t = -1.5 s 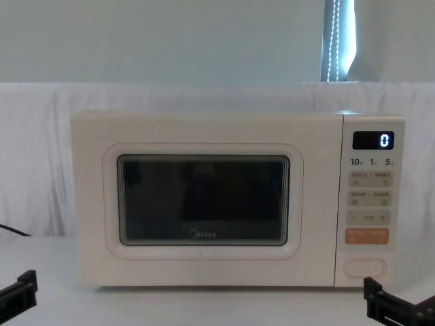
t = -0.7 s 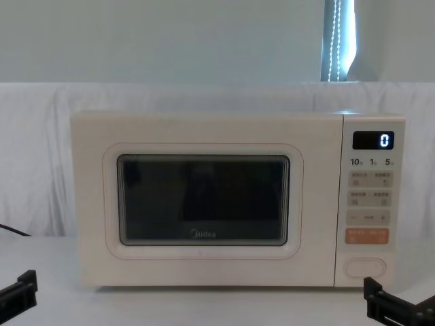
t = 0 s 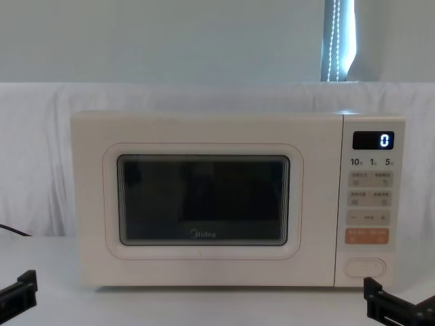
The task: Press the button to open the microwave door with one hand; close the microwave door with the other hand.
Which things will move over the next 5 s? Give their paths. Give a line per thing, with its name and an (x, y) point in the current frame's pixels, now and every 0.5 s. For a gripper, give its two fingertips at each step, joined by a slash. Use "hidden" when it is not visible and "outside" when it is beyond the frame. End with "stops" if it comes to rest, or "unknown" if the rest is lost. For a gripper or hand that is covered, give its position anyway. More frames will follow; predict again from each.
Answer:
right gripper: (368, 287)/(434, 285) (380, 285)/(428, 284) (393, 283)/(421, 282) (405, 281)/(414, 280) (406, 268)/(414, 268) (388, 267)/(396, 267) (381, 267)/(389, 267) (373, 267)/(381, 267) (366, 267)/(373, 267) (362, 266)/(370, 266) (368, 266)/(375, 266)

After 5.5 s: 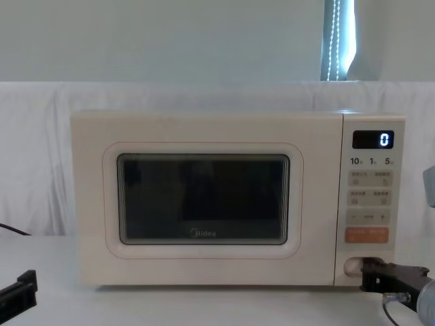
cream microwave door with window: (206, 200) (206, 200) (198, 208) (170, 232) (118, 238) (113, 238) stops
right gripper: (365, 266)/(372, 266) (363, 266)/(371, 266) (364, 265)/(371, 265) (366, 265)/(373, 265) (376, 266)/(383, 266) (391, 272)/(400, 272) (406, 273)/(414, 273) (433, 279)/(434, 279) (433, 279)/(434, 279) (421, 276)/(434, 276) (406, 278)/(434, 278)

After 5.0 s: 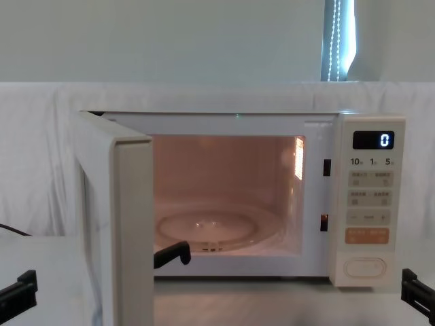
cream microwave door with window: (113, 238) (113, 238) (113, 238) (113, 238) (113, 238) (113, 238) (113, 238) (139, 234) (171, 230) (197, 224) (206, 217)
left gripper: (32, 279)/(0, 282) (29, 279)/(0, 282) (12, 279)/(0, 281) (4, 255)/(0, 256) (5, 215)/(2, 215) (23, 166)/(14, 167) (63, 154)/(54, 155) (101, 151)/(92, 151) (137, 149)/(129, 150) (170, 150)/(162, 150) (191, 146)/(183, 146)

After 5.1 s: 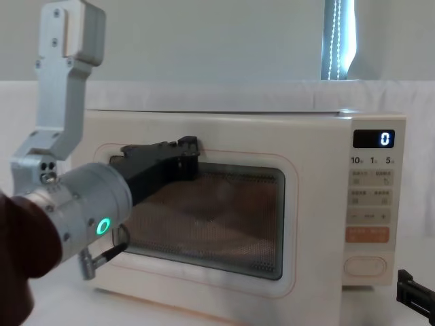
cream microwave door with window: (207, 216) (209, 209) (209, 203) (207, 200) stops
left gripper: (194, 145)/(187, 145) (210, 144)/(202, 144) (214, 142)/(207, 142) (212, 142)/(204, 142) (211, 140)/(204, 140) (213, 138)/(206, 138) (218, 136)/(211, 136) (198, 151)/(190, 151) (160, 178)/(153, 178) (123, 204)/(115, 205) (94, 233)/(86, 233)

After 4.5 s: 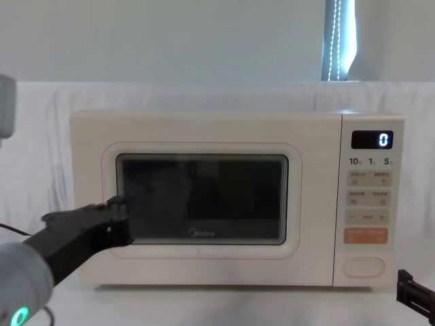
left gripper: (123, 204)/(115, 205) (94, 233)/(86, 233) (71, 255)/(63, 256) (72, 255)/(64, 255) (81, 253)/(61, 254) (97, 251)/(50, 255) (106, 251)/(41, 255) stops

